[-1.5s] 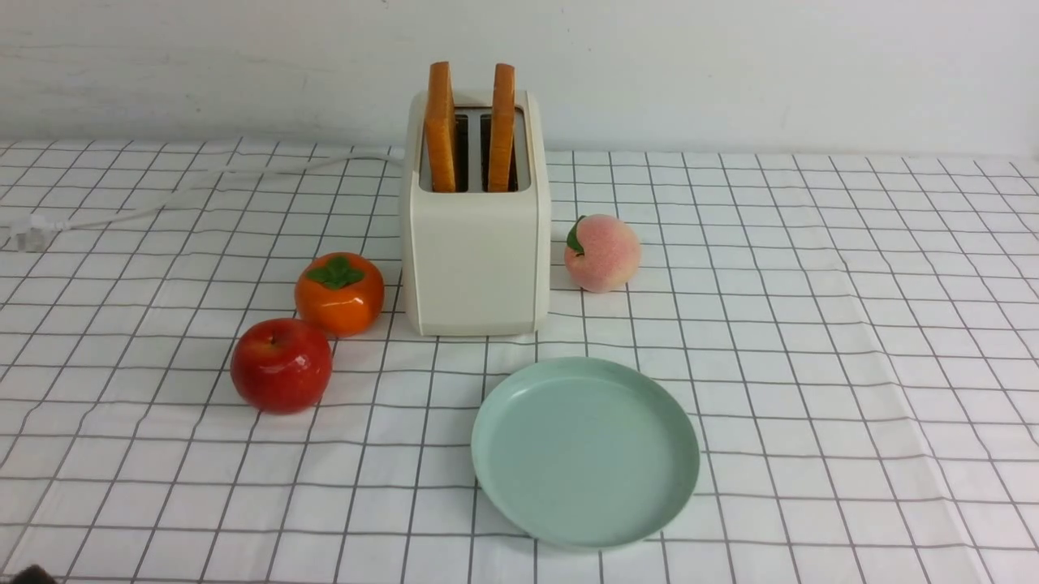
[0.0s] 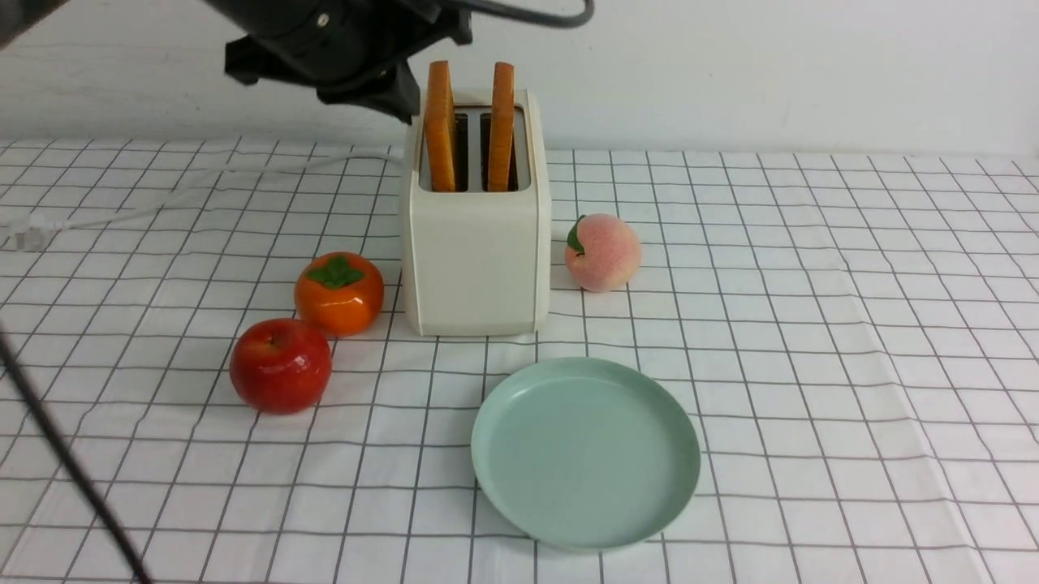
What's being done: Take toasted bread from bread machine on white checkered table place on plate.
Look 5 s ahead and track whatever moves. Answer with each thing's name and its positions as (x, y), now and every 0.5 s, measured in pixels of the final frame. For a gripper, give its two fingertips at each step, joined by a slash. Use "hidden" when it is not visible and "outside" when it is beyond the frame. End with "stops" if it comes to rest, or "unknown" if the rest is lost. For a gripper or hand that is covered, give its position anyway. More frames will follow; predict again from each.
slice of toast: (442, 141) (442, 141) (438, 143) (438, 101) (528, 228) (618, 356) (625, 402) (610, 426) (610, 408) (604, 425) (591, 436)
robot's left gripper: (413, 100)/(416, 100) (416, 105)/(466, 99) (435, 115)/(457, 114) (429, 40)/(443, 38) outside (595, 375)/(611, 374) (593, 354)/(606, 351) (594, 389)/(605, 387) (584, 380)/(595, 377) (578, 385)/(592, 382) (529, 338)/(581, 338)

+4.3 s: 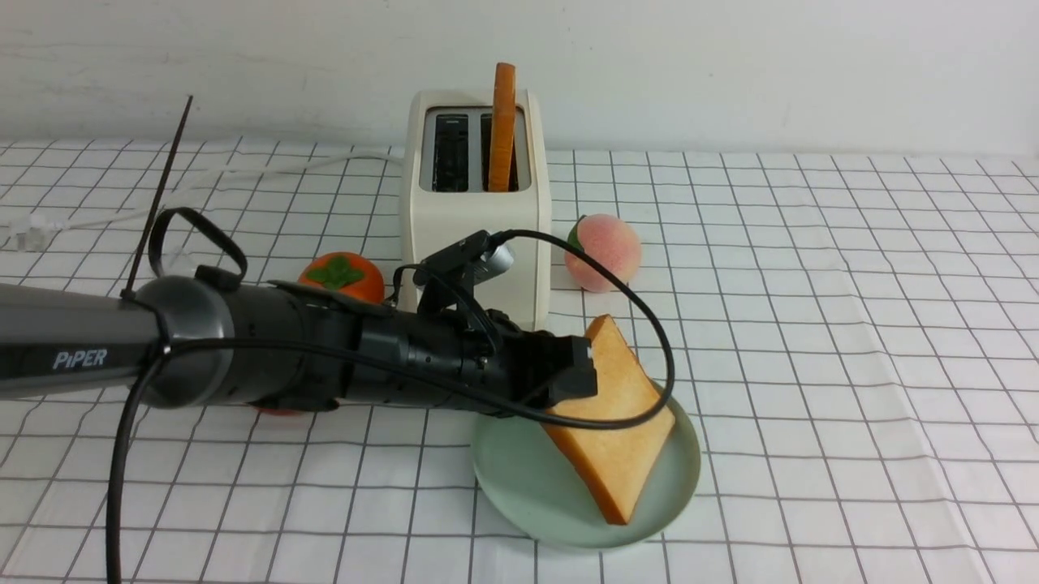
slice of toast: (609, 420) (596, 431) (584, 443) (576, 449) stops
slice of toast: (502, 141) (502, 141) (502, 141) (502, 141) (502, 141) (502, 141) (502, 141) (502, 141) (502, 141) (510, 143) (508, 120)
robot's left gripper: (583, 386)/(594, 383) (551, 376)/(594, 372) (522, 284)/(570, 289) (430, 104)/(430, 104) (191, 374)/(191, 374) (128, 424)/(128, 424) (121, 417)/(121, 417) stops
robot's right gripper: outside outside outside outside outside outside (981, 460)/(982, 460) (698, 215)/(700, 215) (468, 103)/(521, 95) (499, 111)/(536, 108) (506, 77)/(520, 77)

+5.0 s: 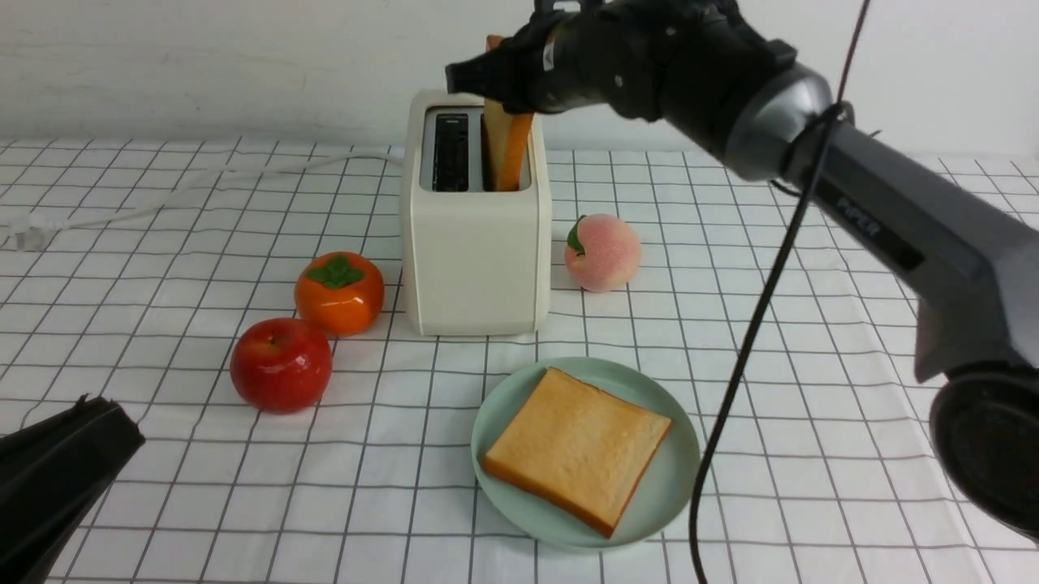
slice of toast: (508, 120) (589, 239) (670, 357) (682, 417) (590, 389) (572, 397) (573, 415) (575, 432) (583, 443) stops
robot's left gripper: (122, 418)/(123, 419) (122, 418)/(123, 419) (139, 435)/(141, 437) (139, 435)/(142, 437) (138, 435)/(143, 438) (137, 434)/(142, 437) (136, 433)/(141, 436) (136, 433)/(142, 437) (134, 431)/(140, 435) (123, 432)/(123, 432) (123, 432)/(123, 432)
robot's right gripper: (506, 77)/(520, 77) outside (888, 146)/(910, 139) (664, 401)/(679, 399) (603, 339)/(611, 340) (584, 355)/(592, 356) (588, 369)/(596, 369) (604, 384)/(640, 372) (728, 314)/(750, 307) outside outside

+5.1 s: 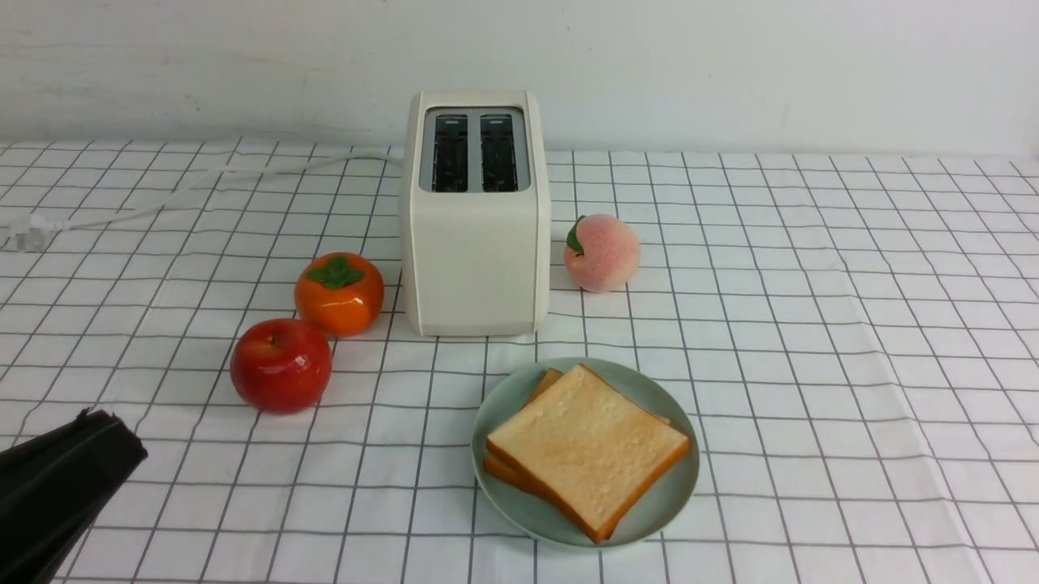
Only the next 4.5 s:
robot's left gripper: (123, 432)/(123, 432) (123, 432)/(123, 432) (124, 433)/(124, 433) (123, 432)/(123, 432) (115, 431)/(117, 432) (63, 480)/(63, 480) outside stops

